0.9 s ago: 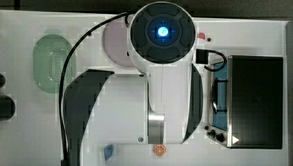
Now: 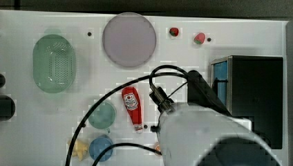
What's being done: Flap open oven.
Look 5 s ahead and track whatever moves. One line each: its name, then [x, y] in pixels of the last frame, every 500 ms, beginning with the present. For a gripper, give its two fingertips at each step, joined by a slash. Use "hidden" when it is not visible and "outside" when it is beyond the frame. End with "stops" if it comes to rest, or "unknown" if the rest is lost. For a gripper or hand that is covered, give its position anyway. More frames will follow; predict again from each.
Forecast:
blue oven door with black handle: [220, 95] [220, 95] [220, 95] [220, 95] [220, 95] [220, 95] [220, 95] [215, 95] [209, 95] [201, 94] [196, 94]
gripper: [180, 124]/[161, 99] [171, 115]/[164, 106] [194, 120]/[186, 115] [227, 112]/[217, 110] [240, 101]/[230, 99] [228, 104]/[220, 103] [228, 102]/[220, 101] [224, 101]/[216, 100] [210, 98]/[203, 98] [188, 96]/[182, 96] [179, 99]/[174, 100]

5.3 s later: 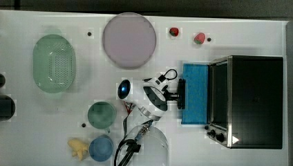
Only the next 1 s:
gripper: [179, 98]/[174, 99] [171, 89]/[166, 88] [157, 68]/[151, 62]

